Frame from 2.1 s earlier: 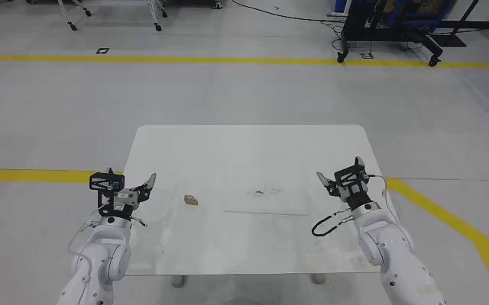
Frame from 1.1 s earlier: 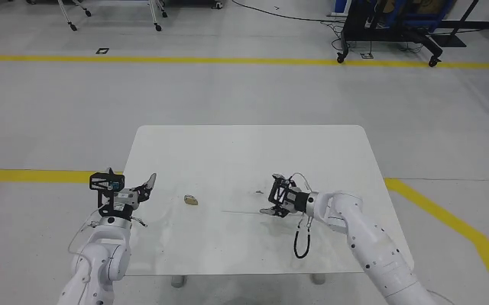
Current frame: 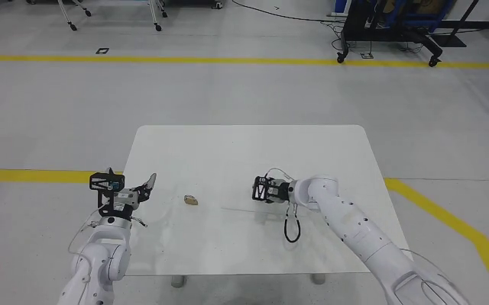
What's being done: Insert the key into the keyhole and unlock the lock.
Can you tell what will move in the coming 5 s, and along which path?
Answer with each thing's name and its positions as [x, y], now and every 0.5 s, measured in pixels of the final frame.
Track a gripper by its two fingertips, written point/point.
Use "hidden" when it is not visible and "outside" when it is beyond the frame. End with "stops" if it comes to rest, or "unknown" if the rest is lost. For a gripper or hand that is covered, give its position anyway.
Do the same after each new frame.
small silver key: [258, 191] [261, 182] [280, 184] [284, 178] [288, 172] [278, 174] [264, 174] [255, 173] stops
robot's left gripper: [110, 170]/[160, 175] [110, 170]/[160, 175] [110, 170]/[160, 175] [111, 169]/[160, 175] [171, 163]/[205, 178] [205, 174]/[219, 183] [236, 170]/[231, 172] [248, 169]/[247, 170] [250, 170]/[250, 171] [251, 172]/[251, 172] [247, 167]/[247, 167]
robot's right gripper: [254, 190]/[254, 190] [257, 181]/[257, 181] [280, 178]/[280, 178] [284, 173]/[285, 173] [294, 163]/[294, 163] [280, 166]/[281, 166] [272, 163]/[272, 163] [256, 165]/[256, 165] stops

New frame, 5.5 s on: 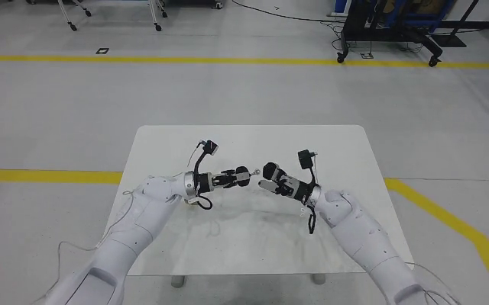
small silver key: [254, 173] [259, 188] [260, 191] [263, 190] [269, 185] stops
brass padlock: [191, 200] hidden hidden [191, 200] [191, 200] [191, 200] [191, 200] [191, 200] [191, 199] [193, 196] [202, 185]
robot's left gripper: [251, 175]/[251, 175] [257, 190]/[257, 190] [257, 193]/[257, 193] [256, 192]/[257, 193] [218, 165]/[222, 178] [208, 160]/[215, 176] [187, 179]/[198, 211] [186, 188]/[196, 213] [191, 195]/[195, 202] [193, 197]/[193, 198] [202, 185]/[203, 185]
robot's right gripper: [261, 184]/[265, 168] [264, 192]/[263, 186] [261, 192]/[261, 190] [261, 192]/[261, 192] [276, 182]/[276, 182] stops

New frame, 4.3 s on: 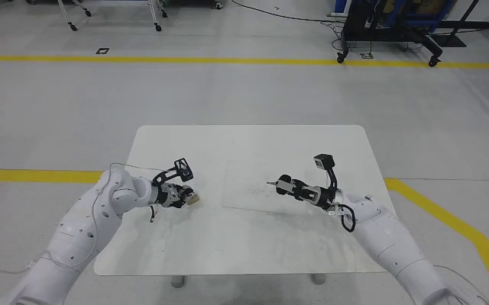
small silver key: [273, 183] [273, 183] [273, 183] [268, 170] [259, 158] [251, 155] [255, 152] [264, 151] [267, 156] [265, 165] [264, 174]
brass padlock: [192, 198] [195, 191] [212, 176] [227, 171] [240, 167] [243, 169] [240, 169] [242, 169] [246, 169] [249, 168] [252, 166]
robot's left gripper: [193, 198]/[193, 198] [196, 191]/[197, 192] [211, 174]/[211, 175] [222, 164]/[223, 164] [239, 163]/[239, 163] [243, 162]/[243, 162] [243, 161]/[243, 160] [241, 160]/[241, 160] [252, 162]/[252, 162] stops
robot's right gripper: [276, 183]/[276, 183] [276, 183]/[276, 183] [276, 183]/[276, 183] [271, 173]/[271, 173] [263, 155]/[263, 155] [256, 153]/[255, 153] [257, 154]/[257, 154] [264, 151]/[264, 151] [285, 160]/[286, 160] [282, 153]/[282, 152] [262, 176]/[263, 175]

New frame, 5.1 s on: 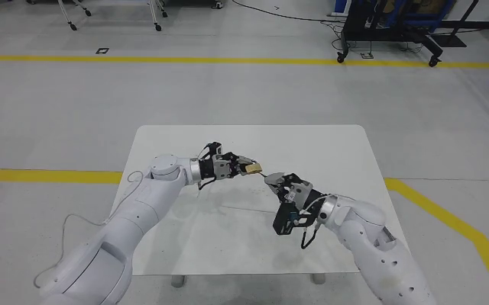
small silver key: [264, 176] [261, 179] [261, 178] [261, 176] [260, 175] [259, 173] [257, 172] [253, 165] [250, 160] [251, 162] [252, 165]
brass padlock: [252, 166] [253, 166] [253, 166] [254, 167] [254, 167] [254, 166] [252, 165] [249, 157] [246, 151] [247, 154] [248, 156]
robot's left gripper: [253, 162]/[253, 161] [253, 160]/[253, 159] [253, 161]/[253, 160] [254, 161]/[254, 161] [254, 162]/[254, 162] [255, 162]/[255, 161] [256, 162]/[256, 161] [252, 155]/[252, 154] [250, 144]/[250, 144] [252, 150]/[252, 150] [254, 151]/[254, 151]
robot's right gripper: [264, 178]/[264, 178] [262, 182]/[262, 182] [259, 180]/[259, 180] [260, 179]/[260, 178] [259, 177]/[259, 177] [258, 174]/[258, 173] [257, 176]/[257, 175] [261, 186]/[265, 160] [251, 190]/[274, 156] [250, 169]/[253, 164] [251, 165]/[251, 165]

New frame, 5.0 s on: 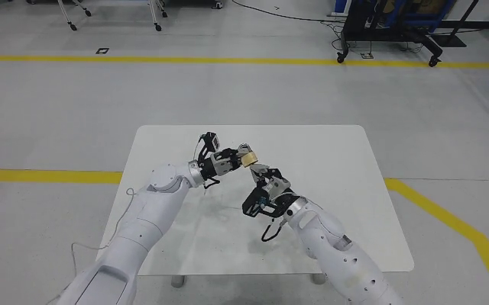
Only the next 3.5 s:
small silver key: [252, 165] [255, 164] [258, 167] [256, 173] [256, 179] [264, 197] [280, 222] [292, 242]
brass padlock: [248, 156] [249, 156] [251, 158] [252, 164] [254, 169] [263, 190] [275, 223] [285, 250]
robot's left gripper: [254, 151]/[254, 151] [253, 149]/[253, 149] [255, 151]/[255, 151] [260, 160]/[260, 160] [261, 162]/[261, 161] [259, 170]/[258, 152] [257, 156]/[257, 155] [247, 162]/[242, 141]
robot's right gripper: [251, 165]/[251, 165] [254, 165]/[254, 165] [254, 175]/[270, 154] [260, 167]/[263, 157] [262, 163]/[262, 163] [266, 162]/[266, 162] [289, 155]/[295, 147] [283, 171]/[310, 138]

